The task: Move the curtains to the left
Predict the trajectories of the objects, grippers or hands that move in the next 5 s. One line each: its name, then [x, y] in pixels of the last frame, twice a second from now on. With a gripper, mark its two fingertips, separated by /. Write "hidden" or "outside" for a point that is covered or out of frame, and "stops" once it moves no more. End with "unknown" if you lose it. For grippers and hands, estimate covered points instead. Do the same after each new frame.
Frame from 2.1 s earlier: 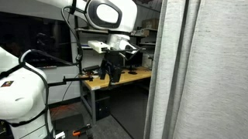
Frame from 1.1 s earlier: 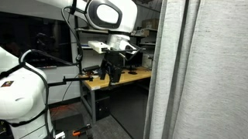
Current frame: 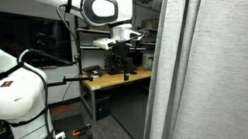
light gray curtain: [200, 71] [200, 71] [200, 71] [200, 71] [200, 71] [201, 71] [202, 71] [203, 71] [206, 71] [207, 71] [205, 71]
black robot gripper: [126, 80]/[113, 74] [137, 71]/[124, 68] [148, 61]/[134, 61] [156, 45]/[142, 49] [162, 34]/[147, 37] [169, 30]/[155, 34] [177, 28]/[162, 32] [183, 28]/[168, 32] [184, 29]/[175, 31] [183, 30]/[179, 31] [174, 32]/[172, 32]

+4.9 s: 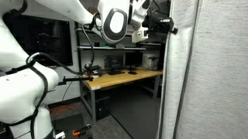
light gray curtain: [206, 71] [199, 71] [193, 71] [190, 71] [188, 70] [188, 70] [187, 70] [187, 70] [187, 70] [185, 70] [185, 70]
black robot gripper: [177, 31]/[174, 32] [159, 33]/[157, 33] [148, 32]/[146, 32] [143, 31]/[141, 31] [138, 30]/[137, 31] [136, 30]/[135, 30] [135, 31]/[134, 31] [135, 32]/[134, 32] [133, 31]/[132, 31] [131, 30]/[130, 31] [130, 30]/[129, 30]

